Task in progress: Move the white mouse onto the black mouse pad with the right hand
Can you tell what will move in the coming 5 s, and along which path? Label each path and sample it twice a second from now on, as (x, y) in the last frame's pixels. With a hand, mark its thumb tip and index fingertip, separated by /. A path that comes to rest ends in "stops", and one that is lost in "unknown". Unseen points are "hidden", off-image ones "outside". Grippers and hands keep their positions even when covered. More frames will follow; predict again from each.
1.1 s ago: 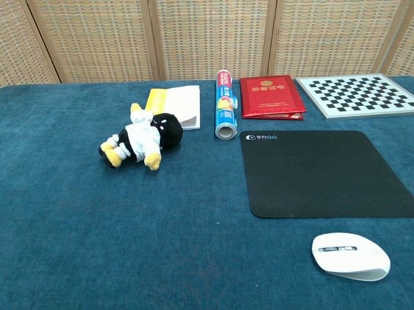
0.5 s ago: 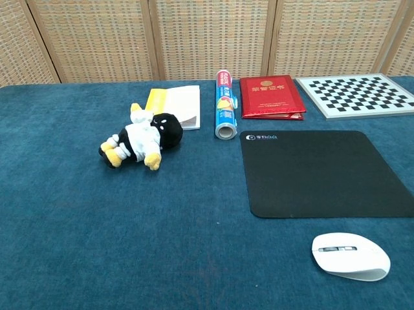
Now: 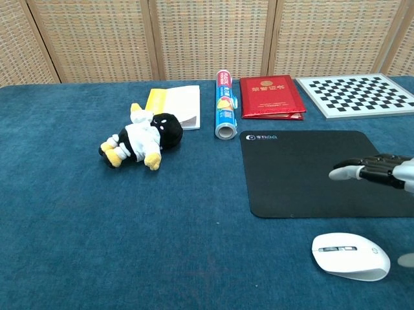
white computer mouse: (351, 256) (351, 256) (342, 245) (332, 239) (322, 175) (333, 137) (342, 139) (332, 159) (319, 164) (311, 164) (311, 164)
right robot hand: (399, 261)/(330, 175) (386, 278)/(320, 191) (359, 265)/(311, 203) (343, 254)/(313, 214) (328, 185)/(310, 156) (329, 143)/(328, 122) (329, 142)/(341, 126) (320, 157)/(335, 143) (305, 160)/(325, 139) (314, 149)/(330, 105) (362, 123)/(352, 51)

